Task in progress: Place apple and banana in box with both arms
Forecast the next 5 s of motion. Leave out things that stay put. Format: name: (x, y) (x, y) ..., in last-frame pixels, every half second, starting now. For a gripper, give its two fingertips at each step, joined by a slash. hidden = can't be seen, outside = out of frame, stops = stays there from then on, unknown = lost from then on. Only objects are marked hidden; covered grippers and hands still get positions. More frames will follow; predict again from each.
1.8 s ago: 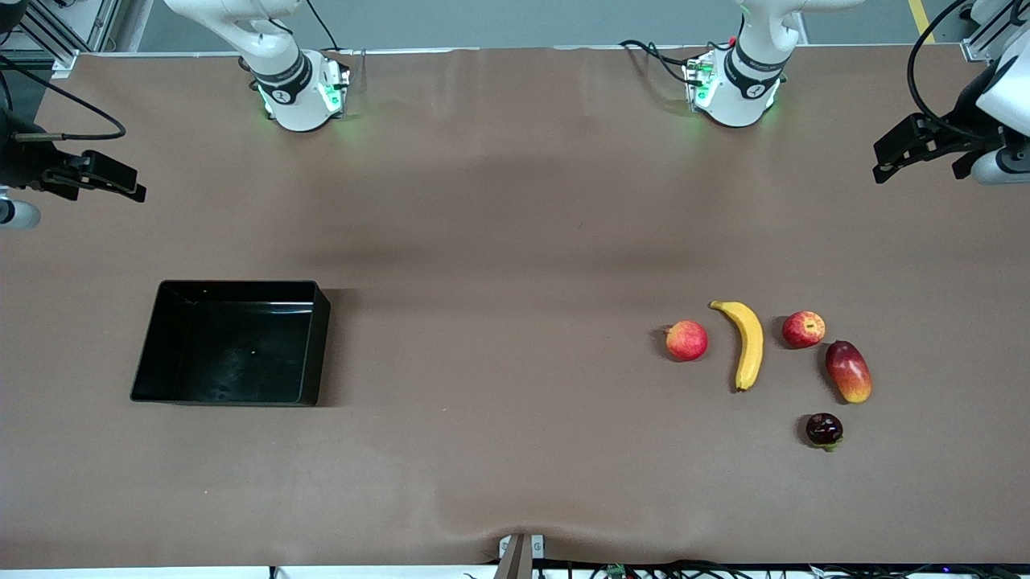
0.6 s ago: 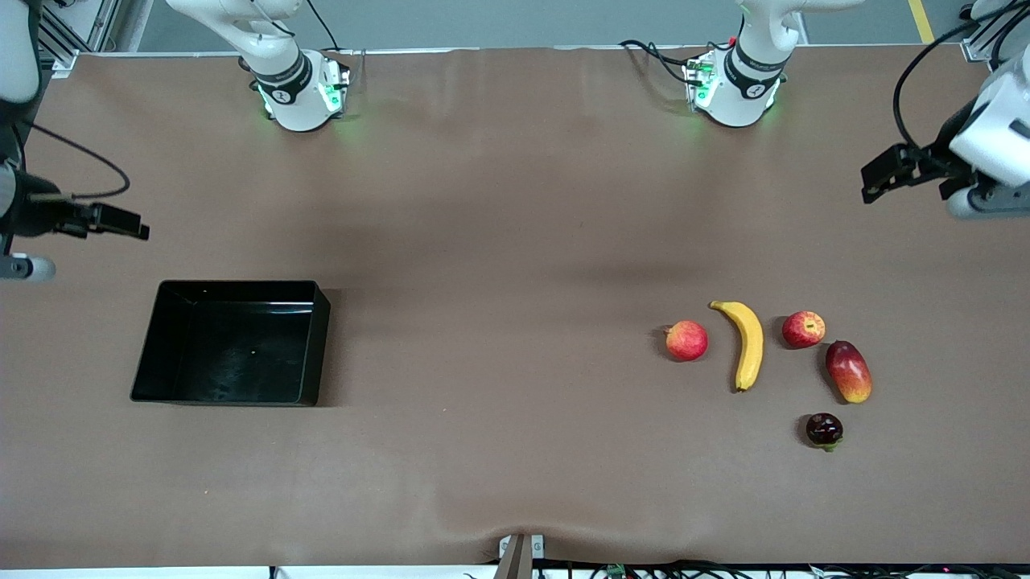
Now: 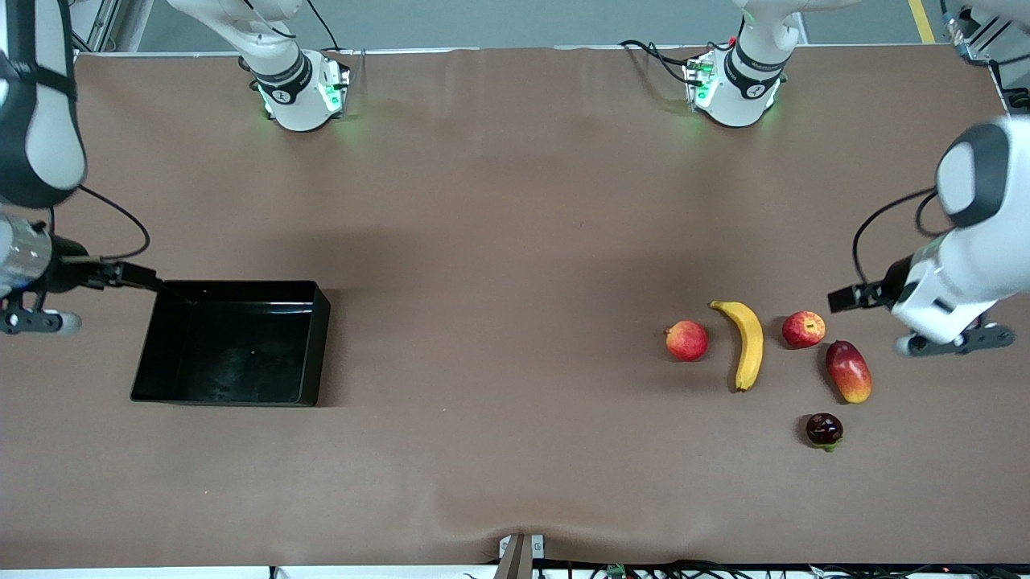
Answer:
black box: (232, 343) (232, 343) (232, 343) (233, 343) (237, 342) (252, 339) (319, 334) (424, 315) (498, 286) (543, 283) (546, 289)
red apple: (803, 330) (803, 330) (803, 330) (803, 330) (803, 330) (803, 330) (806, 331) (813, 339) (802, 347) (748, 334) (678, 311)
robot's left gripper: (834, 306)/(889, 299) (829, 326)/(874, 314) (814, 334)/(858, 323) (808, 339)/(851, 327) (796, 338)/(837, 327) (788, 340)/(825, 329) (790, 344)/(819, 336) (807, 351)/(839, 342) (789, 363)/(822, 352) (735, 352)/(768, 337) (681, 328)/(714, 309)
robot's right gripper: (104, 283)/(156, 285) (106, 324)/(154, 323) (118, 335)/(163, 333) (153, 330)/(185, 327) (171, 331)/(173, 331) (161, 337)/(163, 337) (234, 342)/(237, 342) (346, 313)/(349, 313) (405, 285)/(407, 284) (458, 277)/(460, 277) (441, 284)/(475, 284)

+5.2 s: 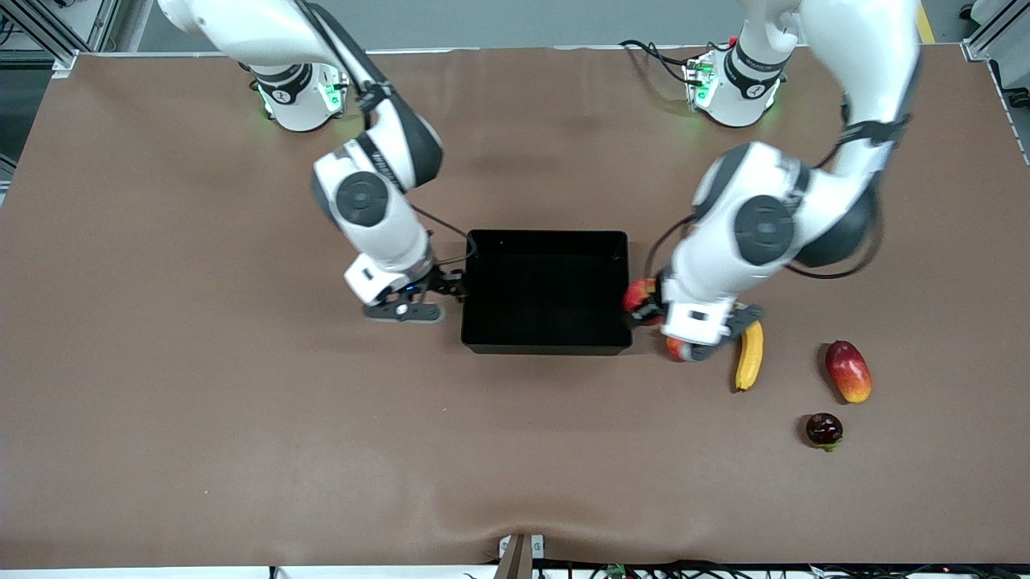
red apple: (645, 299) (626, 293) (606, 288) (589, 283) (589, 283) (589, 283) (589, 283) (589, 283) (589, 283) hidden (589, 283)
yellow banana: (745, 341) (745, 341) (745, 341) (745, 341) (745, 341) (745, 341) (749, 345) (753, 332) (658, 302) (564, 287) (530, 291)
robot's left gripper: (633, 319)/(664, 299) (573, 295)/(598, 278) (576, 292)/(600, 275) (599, 321)/(634, 293) (751, 336)/(791, 307) (753, 344)/(784, 326) (739, 340)/(761, 328) (760, 331)/(777, 323) (656, 296)/(673, 287) (555, 276)/(573, 270) (522, 282)/(538, 277)
robot's right gripper: (412, 296)/(458, 298) (314, 316)/(362, 315) (232, 328)/(281, 325) (189, 273)/(244, 269) (123, 205)/(187, 199) (87, 215)/(155, 209) (73, 218)/(134, 215) (82, 232)/(141, 230) (71, 201)/(134, 199) (64, 200)/(129, 198) (56, 219)/(122, 216)

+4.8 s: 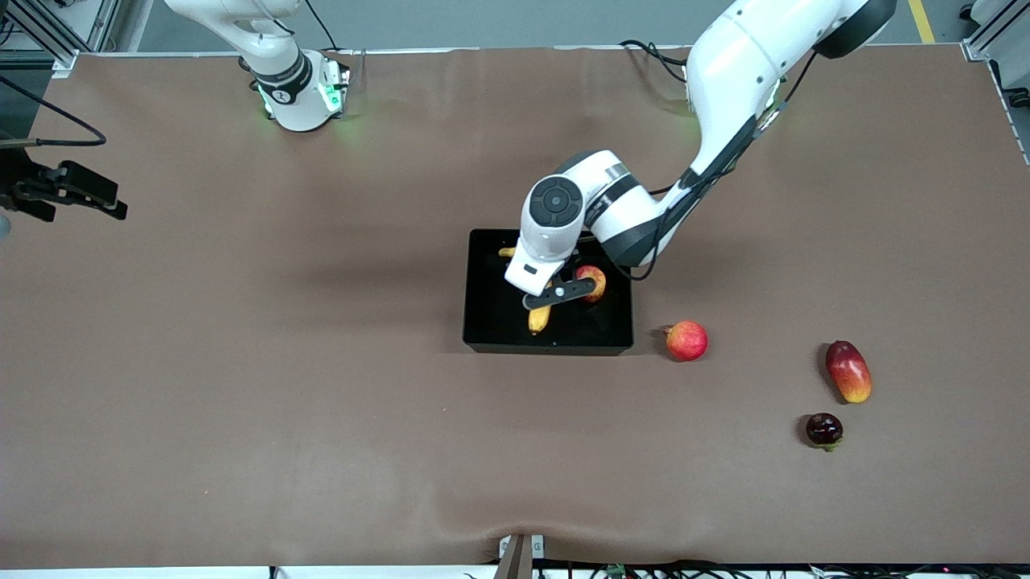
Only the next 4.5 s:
robot's left gripper: (530, 277)/(547, 273) (518, 293)/(534, 289) (536, 328)/(579, 316) (703, 345)/(759, 325) (837, 277)/(908, 259) (894, 223)/(969, 214) (904, 210)/(978, 199) (866, 208)/(939, 204) (844, 215)/(914, 214) (852, 215)/(922, 212)
robot's right gripper: (56, 216)/(122, 214) (52, 221)/(118, 220) (34, 222)/(100, 223) (6, 235)/(73, 238) (10, 235)/(76, 238) (31, 223)/(95, 225) (49, 222)/(114, 222) stops

